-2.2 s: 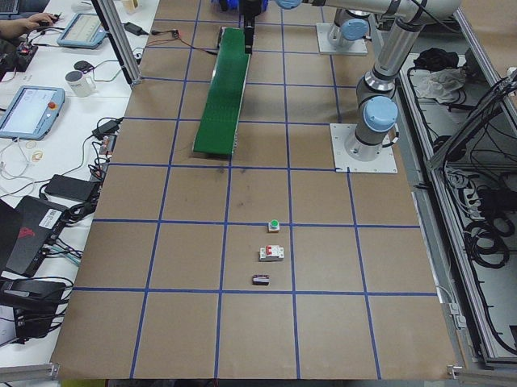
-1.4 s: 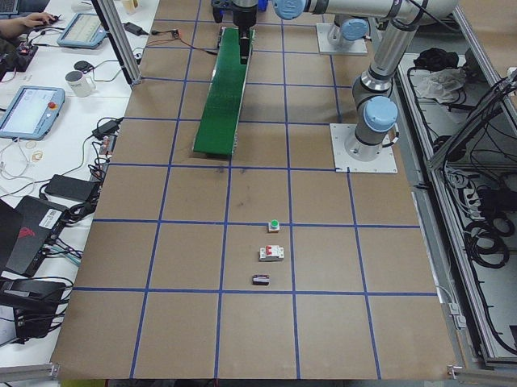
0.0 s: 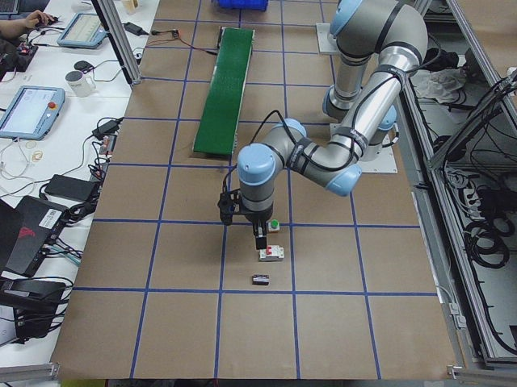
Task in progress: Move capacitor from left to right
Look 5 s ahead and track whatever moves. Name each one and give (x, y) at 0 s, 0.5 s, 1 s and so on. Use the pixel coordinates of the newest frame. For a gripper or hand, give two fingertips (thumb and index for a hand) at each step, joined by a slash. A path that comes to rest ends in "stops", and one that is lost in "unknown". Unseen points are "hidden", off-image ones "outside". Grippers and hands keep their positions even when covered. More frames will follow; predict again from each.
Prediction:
dark cylindrical capacitor: (260, 280) (260, 280) (260, 280) hidden hidden hidden hidden hidden hidden (258, 272) (242, 233)
human hand: (47, 21)/(55, 19) (42, 21)/(47, 18) (39, 21)/(43, 19) (39, 21)/(44, 20) stops
robot's left gripper: (261, 245)/(258, 219) (262, 286)/(260, 258) (259, 290)/(258, 263) (258, 292)/(257, 265) (258, 293)/(257, 266) (257, 294)/(257, 268) (258, 294)/(257, 268) (259, 292)/(258, 269) (259, 286)/(258, 276) (258, 280)/(257, 270) (237, 234)/(237, 224)

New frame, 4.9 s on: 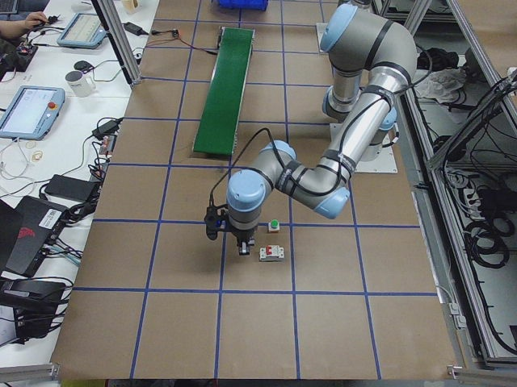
dark cylindrical capacitor: (246, 242) (227, 194) (209, 146) (207, 134) (210, 133) (212, 131) (214, 130) (216, 122) (218, 115) (219, 108) (221, 101)
robot's left gripper: (243, 247)/(242, 237) (211, 179)/(212, 171) (203, 144)/(205, 137) (215, 134)/(216, 128) (211, 137)/(212, 131) (212, 139)/(213, 132) (213, 134)/(214, 127) (213, 118)/(214, 102) (229, 89)/(228, 73) (243, 59)/(242, 44) (245, 56)/(242, 42)
robot's right gripper: outside outside outside outside outside outside outside (245, 15)/(246, 5) (235, 28)/(237, 21) (233, 36)/(234, 30) (233, 37)/(235, 31)

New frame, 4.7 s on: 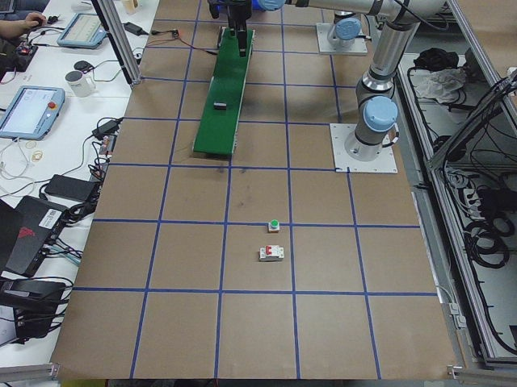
dark cylindrical capacitor: (220, 106) (221, 98) (223, 92) (224, 85) (226, 79) (227, 73) (229, 67) (230, 61) (231, 55) (233, 49) (233, 44)

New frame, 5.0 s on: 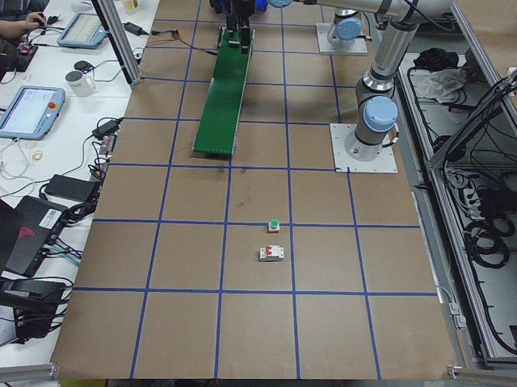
robot's right gripper: (232, 39)/(236, 33) (234, 41)/(237, 36) (236, 39)/(237, 36) (230, 15)/(230, 11) outside outside outside outside outside outside outside

